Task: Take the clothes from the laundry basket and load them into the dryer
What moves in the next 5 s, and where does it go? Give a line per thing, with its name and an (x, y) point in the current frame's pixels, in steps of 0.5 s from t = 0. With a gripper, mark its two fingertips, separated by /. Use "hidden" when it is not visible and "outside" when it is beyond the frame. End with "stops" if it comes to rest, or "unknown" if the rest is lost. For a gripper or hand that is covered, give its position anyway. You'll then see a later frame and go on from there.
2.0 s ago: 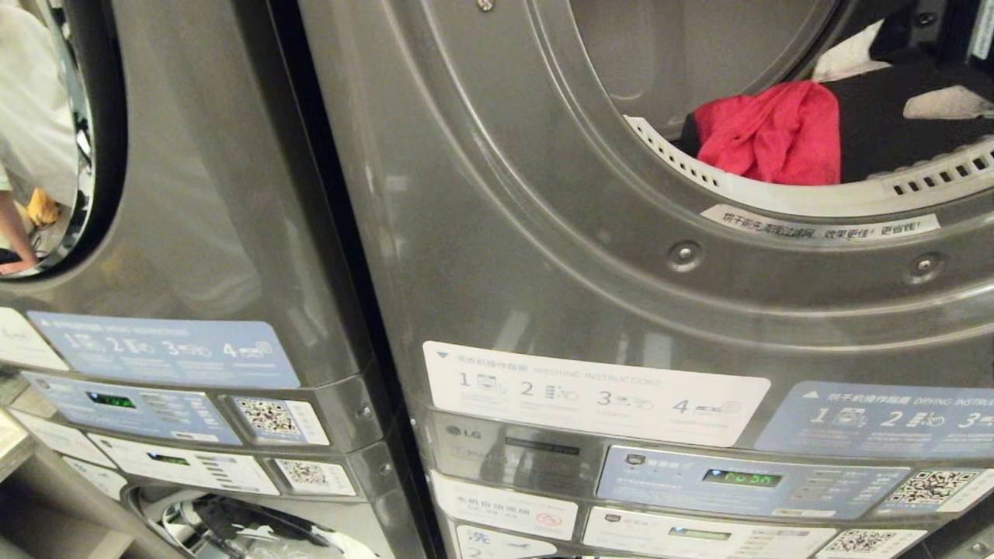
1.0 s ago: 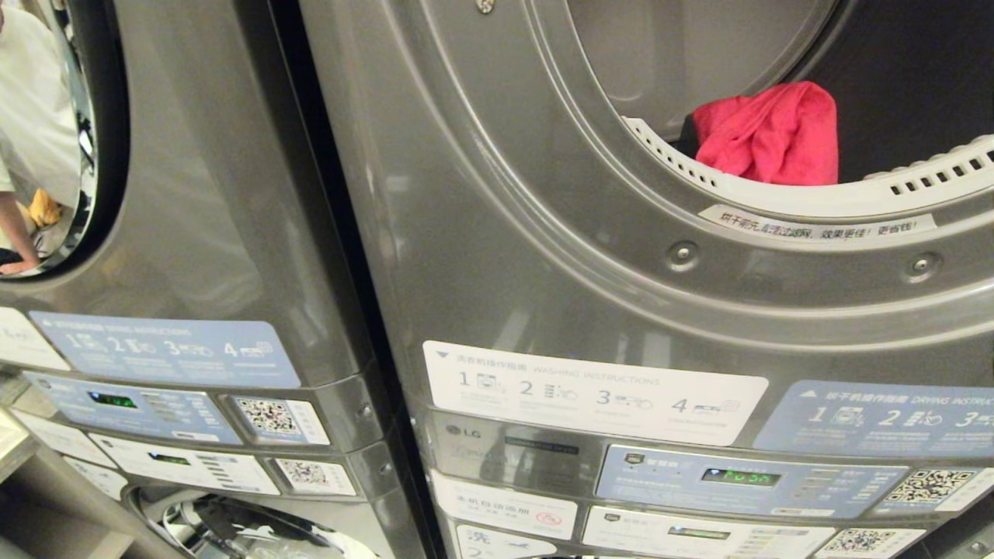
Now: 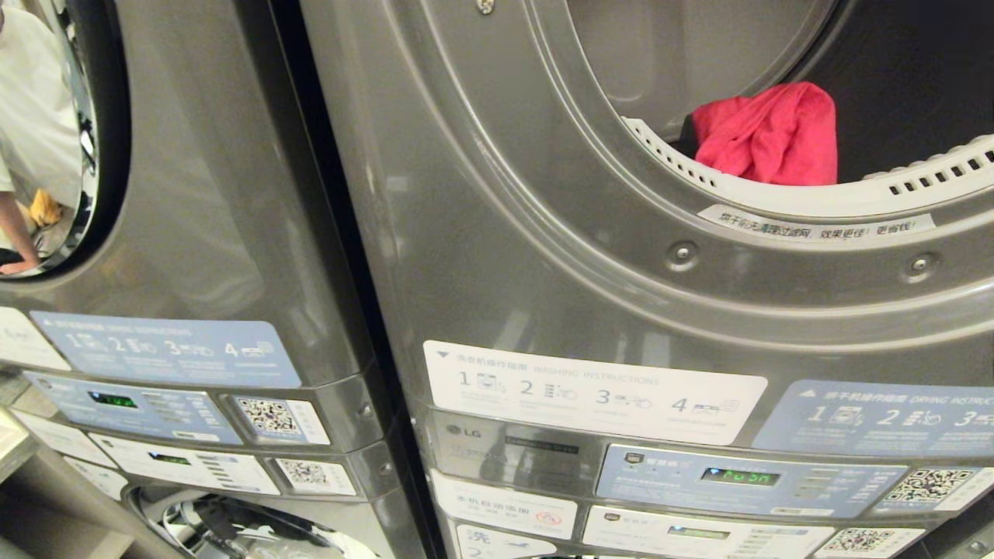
round glass dryer door: hidden hidden hidden hidden hidden (969, 93) (935, 93) (891, 93) (862, 85) (845, 76) (822, 54)

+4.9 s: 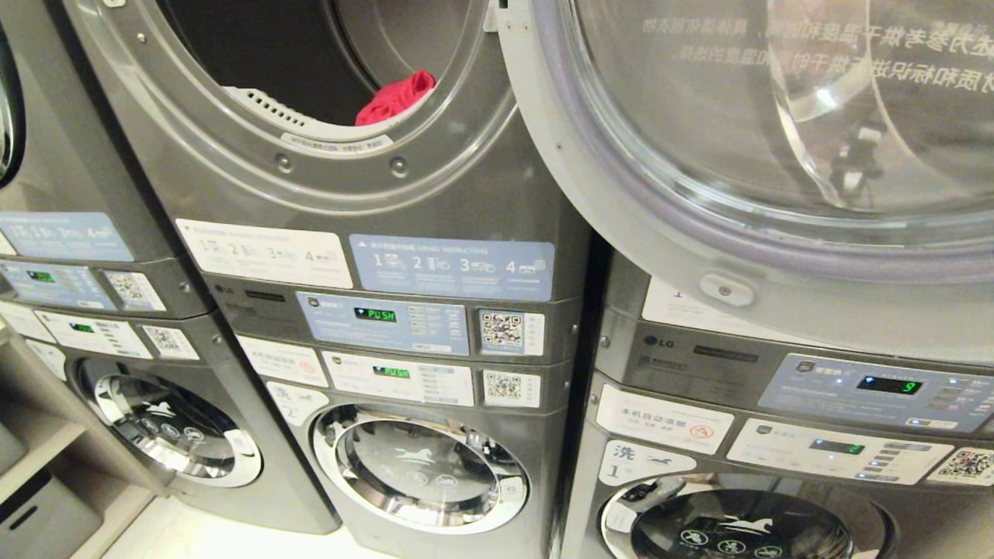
round glass dryer door: (823, 54) (816, 54) (806, 65) (796, 77) (789, 85) (789, 86) (784, 89) (775, 95) (771, 97) (756, 107) (738, 119)

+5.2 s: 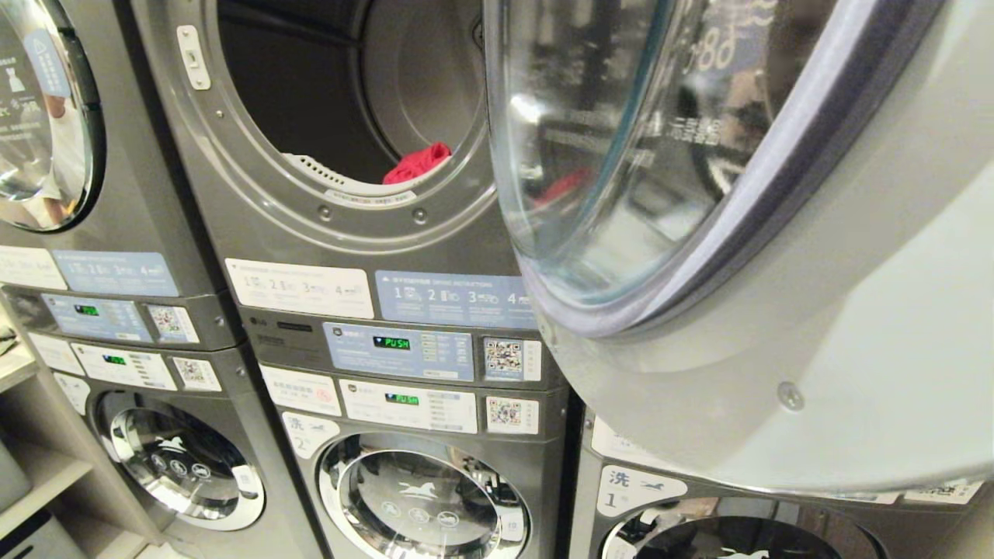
round glass dryer door: (730, 124) (706, 129) (670, 132) (551, 132) (254, 124) (225, 99) (225, 87) (230, 84) stops
right gripper: outside outside outside outside (406, 266)/(410, 243) (228, 296)/(236, 275) (467, 253)/(473, 238) (757, 315)/(764, 302) (929, 455)/(937, 443) outside outside

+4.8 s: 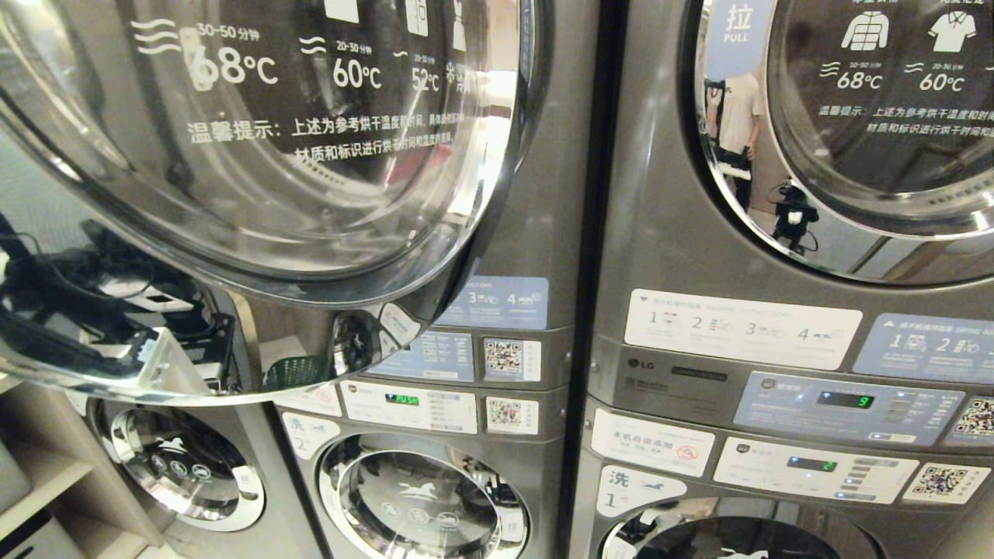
round glass dryer door: (236, 84) (236, 84) (234, 84) (227, 81) (217, 76) (228, 67) (235, 63) (252, 58) (274, 55) (298, 52) (325, 50)
left gripper: outside outside outside outside outside outside outside outside outside (76, 81)/(81, 90) (132, 99)/(137, 109)

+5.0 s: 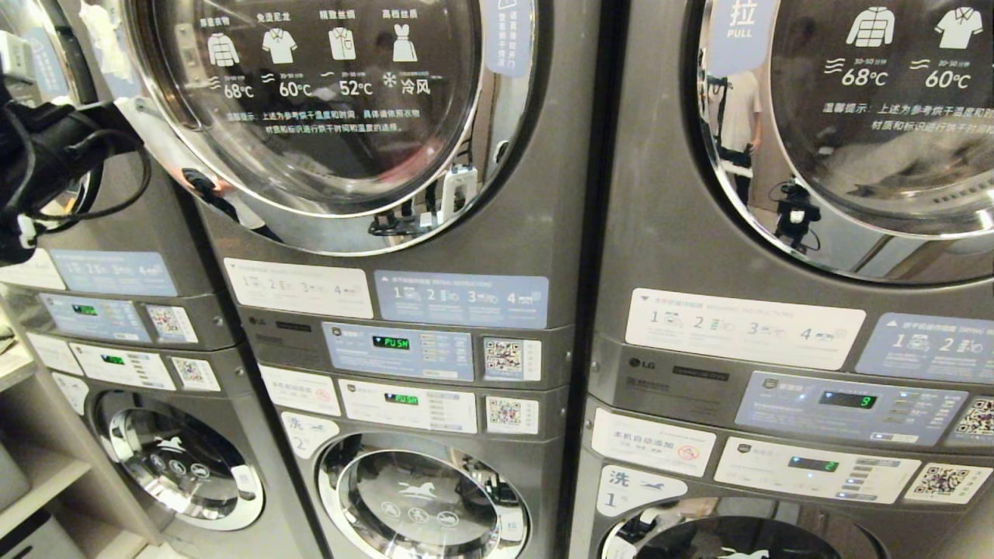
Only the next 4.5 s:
round glass dryer door: (325, 50) (338, 50) (346, 50) stops
left gripper: (132, 99)/(137, 109) (162, 116)/(167, 126) (196, 137)/(200, 146) (208, 144)/(213, 153) (220, 150)/(225, 160) (230, 155)/(235, 165) (217, 132)/(221, 141) (126, 49)/(132, 58) outside outside

